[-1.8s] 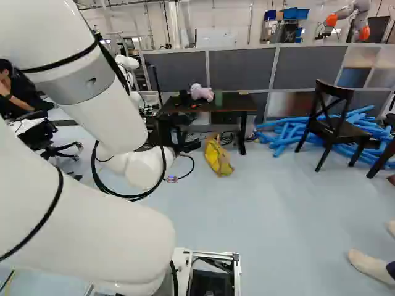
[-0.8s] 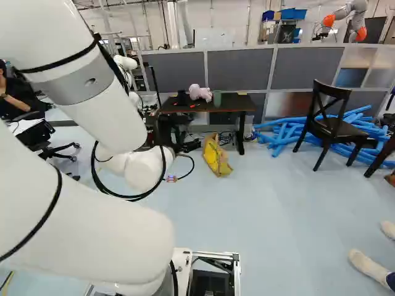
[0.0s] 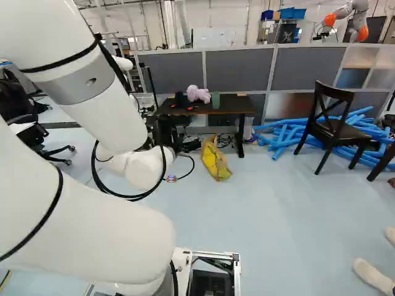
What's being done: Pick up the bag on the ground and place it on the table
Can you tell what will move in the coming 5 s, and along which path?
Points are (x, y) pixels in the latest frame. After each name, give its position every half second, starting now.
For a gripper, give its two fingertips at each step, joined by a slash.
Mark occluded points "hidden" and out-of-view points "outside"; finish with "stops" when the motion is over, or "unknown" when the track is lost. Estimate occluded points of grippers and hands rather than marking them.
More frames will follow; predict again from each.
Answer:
yellow and tan tote bag: (215, 159) (215, 162) (213, 166) (204, 172) (201, 178) (199, 186) (197, 194) (195, 198) stops
black two-finger gripper: (162, 143)/(200, 142) (162, 143)/(200, 142) (162, 143)/(200, 142) (162, 143)/(200, 142) (162, 143)/(200, 142) (162, 143)/(200, 142) (162, 143)/(200, 142) (162, 143)/(200, 142) (164, 142)/(202, 141) (167, 142)/(203, 142) (171, 144)/(203, 144)

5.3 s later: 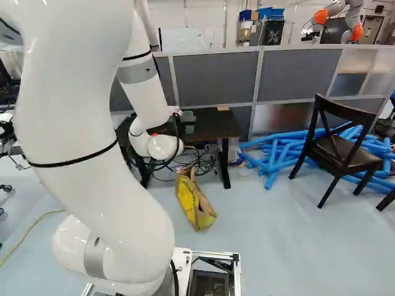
black two-finger gripper: (173, 146)/(203, 146) (175, 149)/(204, 149) (176, 153)/(204, 153) (178, 157)/(204, 158) (179, 163)/(204, 164) (179, 169)/(202, 171) (178, 175)/(200, 178) (179, 180)/(200, 183) (182, 184)/(201, 187) (184, 187)/(203, 190) (186, 190)/(204, 192)

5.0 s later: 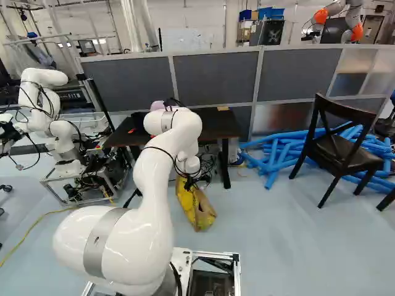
yellow and tan tote bag: (195, 200) (195, 200) (195, 200) (196, 201) (197, 203) (197, 204) (196, 205) (195, 207) (193, 211) stops
black two-finger gripper: (186, 191)/(204, 192) (186, 193)/(204, 194) (187, 194)/(201, 195) (191, 195)/(196, 195) (193, 194)/(195, 195) (192, 194)/(195, 195) (191, 195)/(193, 196) (189, 197)/(191, 197) (187, 199)/(189, 199) stops

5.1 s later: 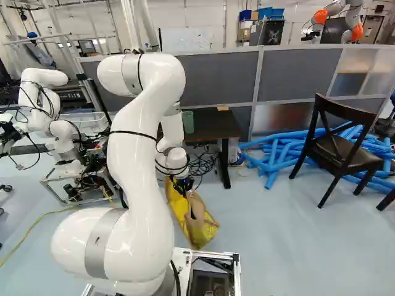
yellow and tan tote bag: (191, 212) (191, 210) (191, 208) (191, 207) (191, 204) (191, 201) (192, 198) (192, 193) (191, 188) (190, 184) (188, 179)
black two-finger gripper: (185, 198)/(187, 199) (184, 195)/(186, 196) (183, 193)/(186, 193) (183, 190)/(186, 190) (183, 186)/(186, 186) (183, 183)/(186, 183) (183, 179)/(186, 179) (182, 174)/(185, 174) (182, 169)/(185, 169) (180, 164)/(184, 164) (178, 159)/(182, 159)

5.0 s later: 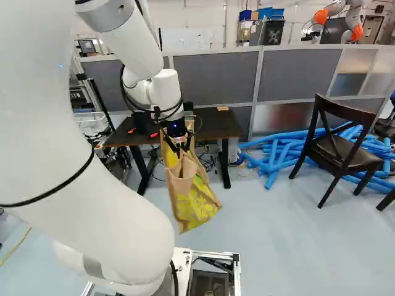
yellow and tan tote bag: (188, 179) (186, 175) (185, 170) (184, 165) (183, 159) (182, 153) (180, 147) (179, 145) stops
black two-finger gripper: (178, 159)/(182, 159) (176, 152)/(180, 152) (175, 144)/(181, 143) (174, 135)/(181, 135) (173, 126)/(182, 126) (172, 117)/(182, 117) (171, 108)/(182, 108) (170, 104)/(181, 104) stops

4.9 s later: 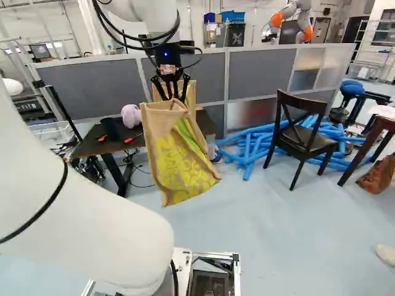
yellow and tan tote bag: (178, 145) (178, 145) (177, 145) (177, 145) (177, 145) (178, 145) (178, 145) (179, 144) (179, 143) (179, 142) (183, 138)

